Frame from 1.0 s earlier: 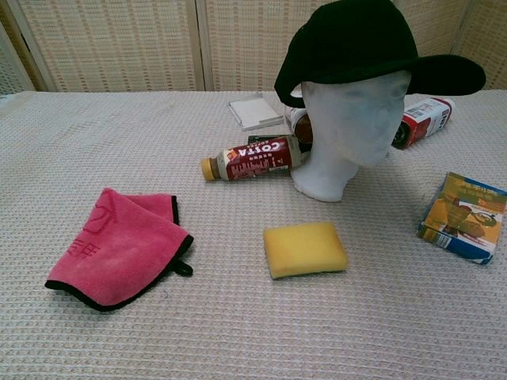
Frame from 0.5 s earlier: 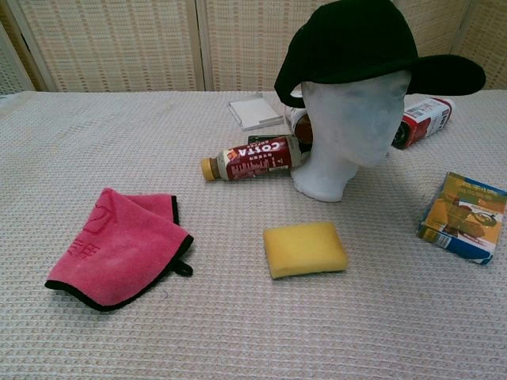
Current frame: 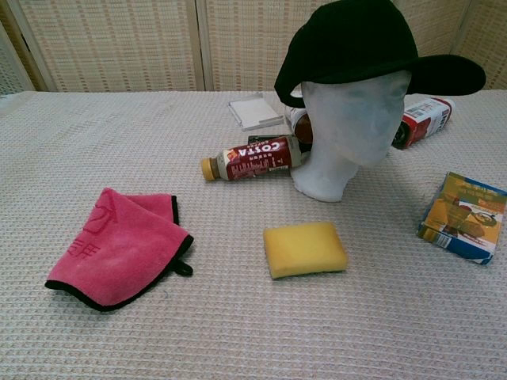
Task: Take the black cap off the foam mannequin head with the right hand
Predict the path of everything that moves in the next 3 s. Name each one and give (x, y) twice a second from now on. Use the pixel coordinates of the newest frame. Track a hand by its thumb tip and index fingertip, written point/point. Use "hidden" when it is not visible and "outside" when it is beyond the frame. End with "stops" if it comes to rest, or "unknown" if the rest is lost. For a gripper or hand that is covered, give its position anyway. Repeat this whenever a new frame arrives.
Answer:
black baseball cap: (369, 51) (369, 51) (365, 54) (376, 27) (365, 12) (436, 38) (463, 123)
black five-fingered robot hand: outside (494, 114)/(482, 58) (450, 97)/(436, 70) (450, 54)/(436, 24) outside outside (464, 97)/(477, 71)

